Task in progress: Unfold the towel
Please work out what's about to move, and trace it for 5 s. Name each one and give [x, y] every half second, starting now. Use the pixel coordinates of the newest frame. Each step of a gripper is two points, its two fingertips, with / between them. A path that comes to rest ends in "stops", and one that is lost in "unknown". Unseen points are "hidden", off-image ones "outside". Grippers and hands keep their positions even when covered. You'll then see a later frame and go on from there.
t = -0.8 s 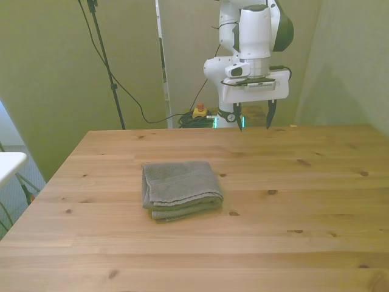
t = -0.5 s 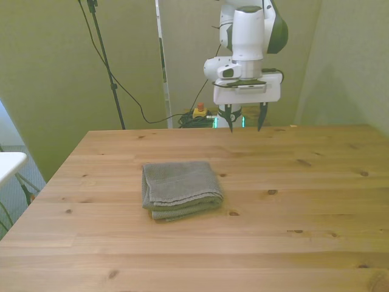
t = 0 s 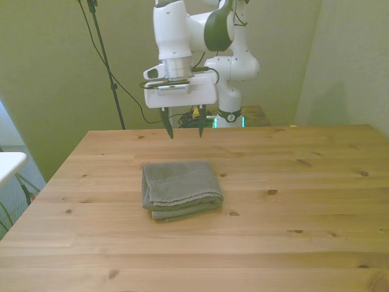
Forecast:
gray towel: [181, 189] [181, 189] [181, 189] [181, 189] [182, 189] [182, 189] [184, 189] [187, 189] [200, 185] [220, 182] [224, 183]
gripper: [172, 136]/[197, 135] [147, 142]/[170, 140] [126, 158]/[147, 155] [137, 170]/[157, 161] [145, 177]/[164, 167] [151, 176]/[163, 170] [156, 170]/[158, 169] [186, 153]/[186, 153] [228, 145]/[228, 145] [259, 143]/[259, 143] [266, 145]/[266, 145]

